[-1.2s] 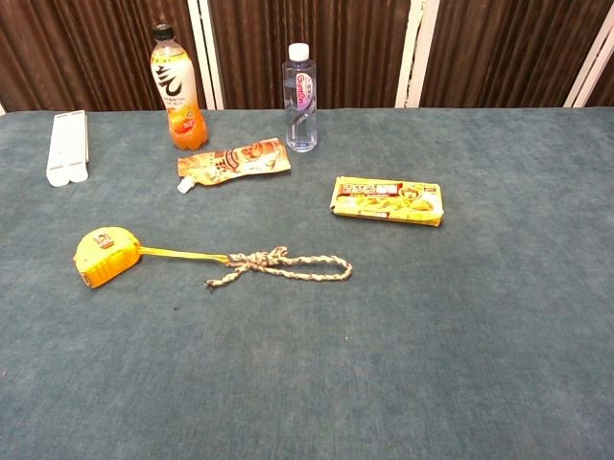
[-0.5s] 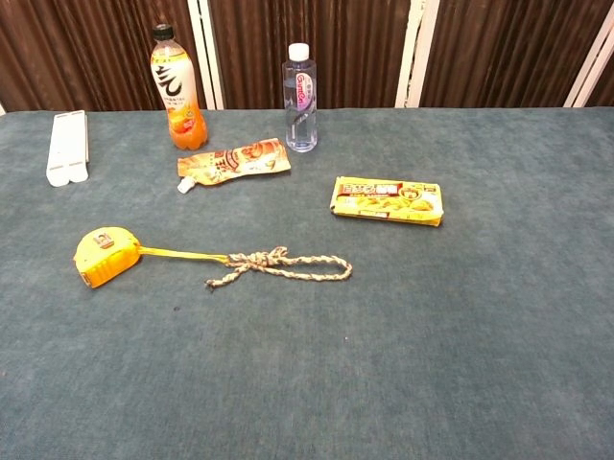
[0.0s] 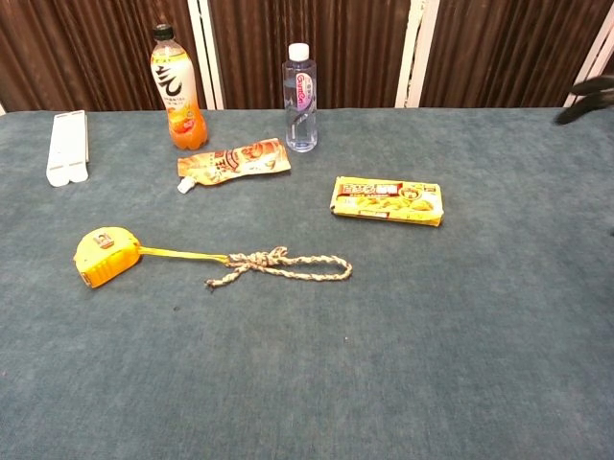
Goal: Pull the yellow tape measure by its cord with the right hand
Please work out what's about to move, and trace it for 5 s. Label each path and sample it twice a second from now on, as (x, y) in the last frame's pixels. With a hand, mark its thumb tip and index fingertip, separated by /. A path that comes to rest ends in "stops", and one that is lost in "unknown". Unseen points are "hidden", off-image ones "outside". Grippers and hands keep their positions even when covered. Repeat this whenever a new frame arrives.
yellow tape measure: (107, 256) (107, 256) (107, 256) (107, 256) (107, 256) (107, 256) (107, 256) (121, 256) (193, 256) (323, 255) (414, 255)
knotted beige cord loop: (279, 266) (279, 266) (279, 266) (279, 266) (279, 266) (279, 266) (279, 266) (298, 258) (377, 231) (514, 197) (596, 203)
right robot hand: (610, 233)/(556, 121) (432, 254)/(406, 193) (383, 246)/(374, 210) (344, 261)/(338, 231) (328, 266)/(326, 248) (326, 271)/(328, 259) (330, 271)/(336, 263) (355, 257)/(361, 249) (439, 219)/(446, 210) (582, 171)/(591, 161) outside

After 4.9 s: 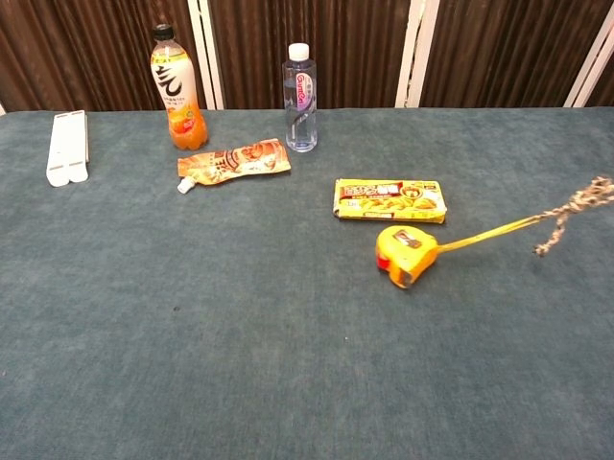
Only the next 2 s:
yellow tape measure: (406, 255) (449, 255) stops
knotted beige cord loop: (595, 198) (602, 221) (545, 231) (526, 266) (526, 266)
right robot hand: outside outside (572, 188)/(551, 127) (592, 216)/(554, 104) outside

